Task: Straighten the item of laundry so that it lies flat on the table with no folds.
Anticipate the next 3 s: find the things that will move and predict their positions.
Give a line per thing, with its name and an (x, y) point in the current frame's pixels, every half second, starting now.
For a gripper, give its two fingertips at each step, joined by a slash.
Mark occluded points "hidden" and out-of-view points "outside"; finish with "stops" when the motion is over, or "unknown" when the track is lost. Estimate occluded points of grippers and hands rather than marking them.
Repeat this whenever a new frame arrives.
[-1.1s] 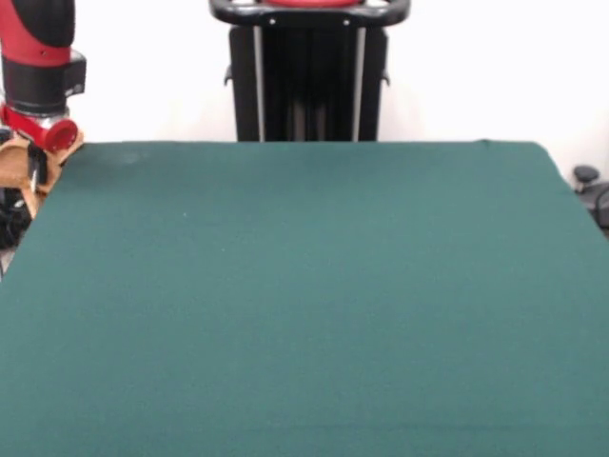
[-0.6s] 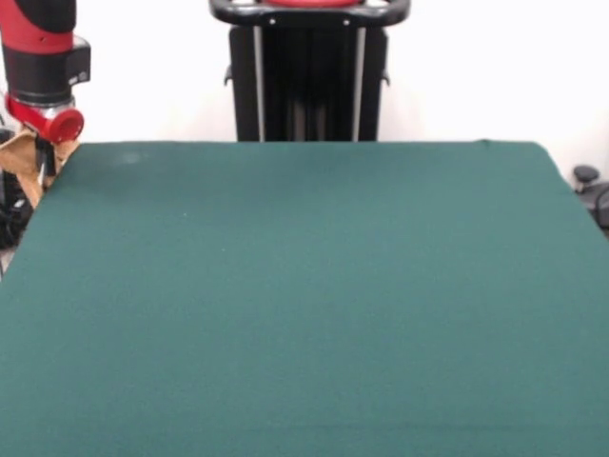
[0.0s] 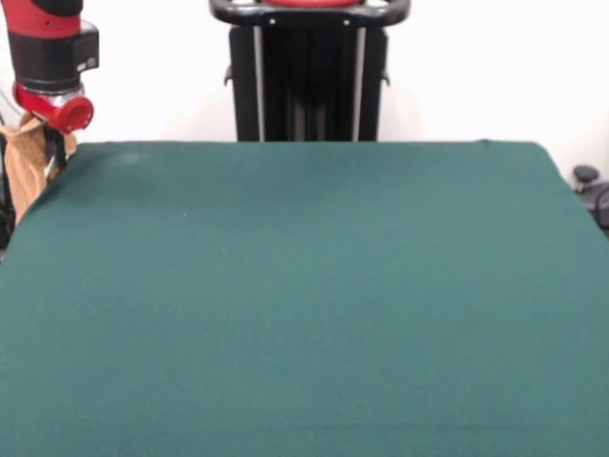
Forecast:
orange towel: (32, 175) (29, 175) (35, 175) (40, 177) (46, 180) (61, 190) (74, 218)
gripper: (58, 164)/(58, 164) (76, 174)/(76, 174) (101, 198)/(101, 198) (101, 198)/(101, 198) (109, 202)/(109, 202) (118, 211)/(118, 211) (127, 246)/(127, 246)

